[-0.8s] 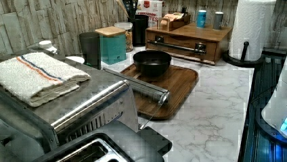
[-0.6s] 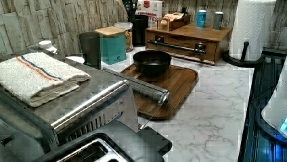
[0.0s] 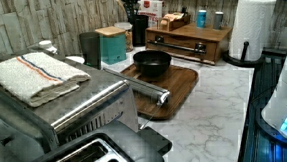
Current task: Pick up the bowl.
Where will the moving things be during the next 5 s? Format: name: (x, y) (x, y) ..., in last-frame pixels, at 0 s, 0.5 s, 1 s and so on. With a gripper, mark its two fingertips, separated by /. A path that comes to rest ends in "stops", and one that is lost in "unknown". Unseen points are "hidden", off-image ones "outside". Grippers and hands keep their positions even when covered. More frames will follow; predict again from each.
black bowl: (152, 63) (152, 63) (152, 63) (152, 63) (152, 63) (152, 63) (154, 63) (154, 62) (153, 61) (152, 55) (144, 43)
robot gripper: (131, 23)/(134, 23) (155, 31)/(160, 31) (158, 29)/(176, 30) (160, 37)/(183, 39) (161, 53)/(183, 55) (161, 58)/(182, 60) (162, 65)/(183, 68) (167, 68)/(178, 70) (170, 65)/(172, 65) (169, 59)/(172, 60) (164, 44)/(166, 44)

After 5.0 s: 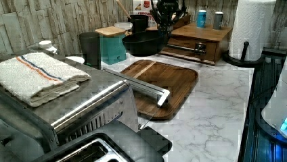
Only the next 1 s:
black bowl: (144, 43) (123, 27) (117, 12)
robot gripper: (164, 44)/(166, 44) (143, 26)/(145, 27) (138, 11)/(140, 12)

